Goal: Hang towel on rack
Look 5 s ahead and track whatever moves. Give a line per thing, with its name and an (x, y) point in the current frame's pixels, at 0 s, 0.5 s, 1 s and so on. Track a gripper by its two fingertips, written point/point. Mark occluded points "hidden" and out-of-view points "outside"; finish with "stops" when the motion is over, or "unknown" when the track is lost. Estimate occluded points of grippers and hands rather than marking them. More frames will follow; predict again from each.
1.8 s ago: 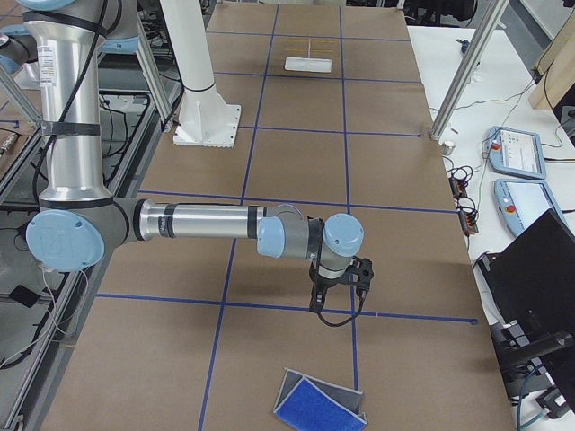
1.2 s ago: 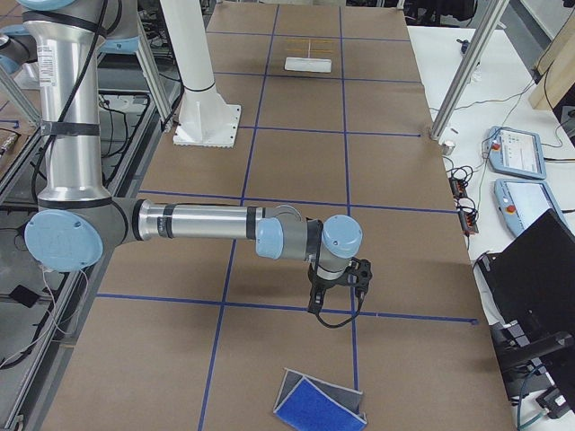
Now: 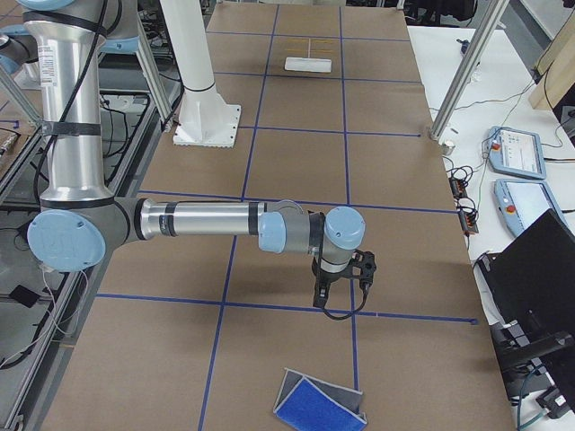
robot's right gripper: (322, 271)/(317, 301) (322, 271)/(317, 301) (326, 269)/(322, 299) (327, 277)/(323, 308) (329, 324)/(330, 356) (340, 353)/(342, 387) (352, 360)/(352, 395) (352, 372)/(354, 407) (351, 376)/(353, 410) (349, 382)/(352, 416) (346, 384)/(349, 419)

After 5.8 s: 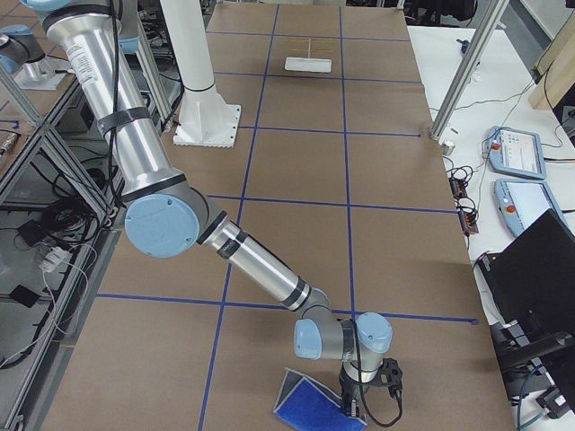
blue and grey towel: (319, 404) (349, 377) (379, 349) (399, 313) (389, 251) (379, 190) (361, 160) (341, 139) (326, 123) (315, 112) (311, 104)
robot's left gripper: outside outside outside outside outside (355, 17)/(359, 22) (350, 41)/(358, 45) (343, 56)/(352, 58) (340, 70)/(349, 70) (337, 80)/(345, 80) (334, 85)/(343, 85)
robot's right gripper: (344, 405)/(344, 410) (364, 403)/(364, 404) (406, 369)/(406, 369) (406, 294)/(406, 295) (390, 222)/(390, 222) (379, 164)/(379, 164) (363, 126)/(363, 127) (345, 108)/(345, 108) (326, 99)/(326, 99) (313, 86)/(313, 86) (310, 79)/(310, 79)

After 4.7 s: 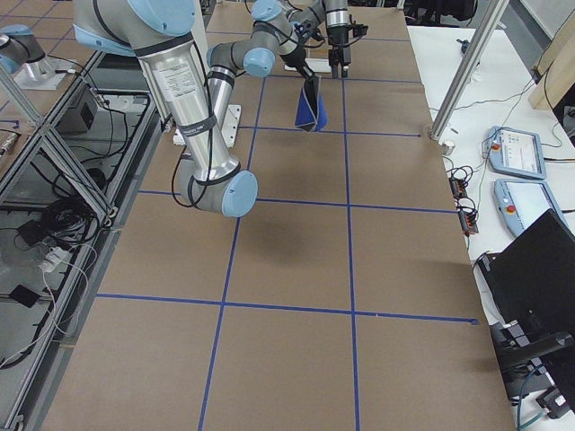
blue and grey towel: (311, 108) (311, 103) (311, 98) (311, 93) (311, 92) (310, 92) (310, 92) (318, 95) (329, 101) hidden hidden
robot's left gripper: (335, 82)/(344, 82) (334, 86)/(343, 86) (334, 90)/(343, 91) (330, 99)/(340, 101) (327, 105)/(335, 106) (327, 107)/(333, 108) (329, 109)/(329, 109) (337, 103)/(337, 103) (349, 82)/(349, 82) (348, 64)/(348, 64) (343, 35)/(343, 35)
robot's right gripper: (311, 82)/(311, 83) (311, 78)/(311, 78) (311, 70)/(312, 70) (310, 64)/(310, 65) (310, 63)/(310, 64) (310, 63)/(310, 63) (310, 63)/(310, 63) (307, 60)/(310, 65) (310, 68)/(318, 85) (326, 88)/(334, 106) (340, 111)/(348, 130)

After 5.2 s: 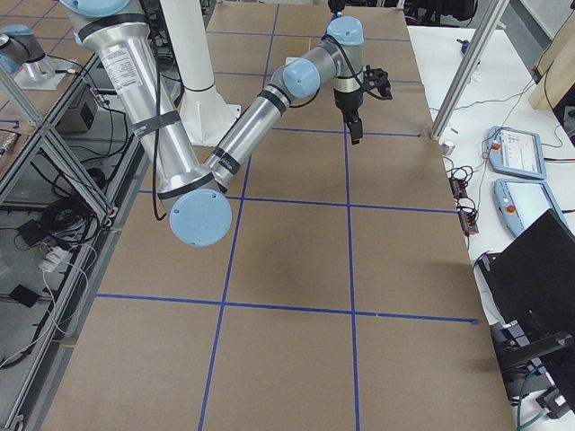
blue and grey towel: hidden hidden (322, 37) (317, 41) (313, 43) (311, 43) stops
robot's left gripper: (340, 28)/(340, 28) (335, 21)/(335, 21) (330, 20)/(330, 20) (325, 25)/(325, 25) (320, 26)/(321, 26) (315, 26)/(315, 26) (313, 26)/(313, 26) (314, 27)/(315, 28) (317, 20)/(321, 26) (325, 8)/(325, 16) outside/(335, 0)
robot's right gripper: (346, 122)/(354, 142) (354, 152)/(361, 173) (356, 181)/(363, 204) (352, 197)/(359, 220) (341, 216)/(347, 241) (339, 224)/(342, 250) (339, 226)/(342, 252) (339, 227)/(342, 254) (339, 229)/(341, 256) (330, 242)/(331, 270) (317, 261)/(316, 291)

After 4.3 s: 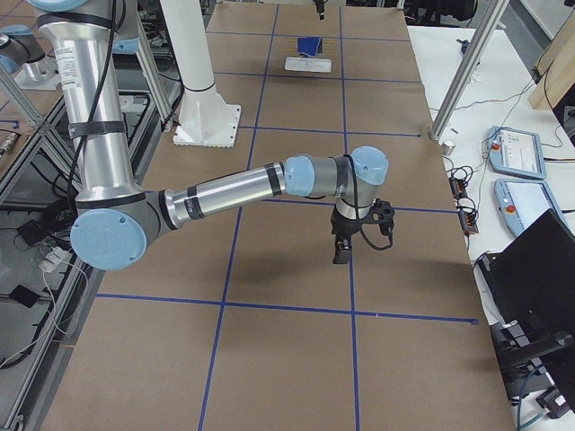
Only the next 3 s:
robot's left gripper: (321, 15)/(323, 22) outside/(331, 7) outside outside outside stops
robot's right gripper: (335, 235)/(337, 262) (323, 251)/(322, 280) (315, 272)/(313, 302) stops

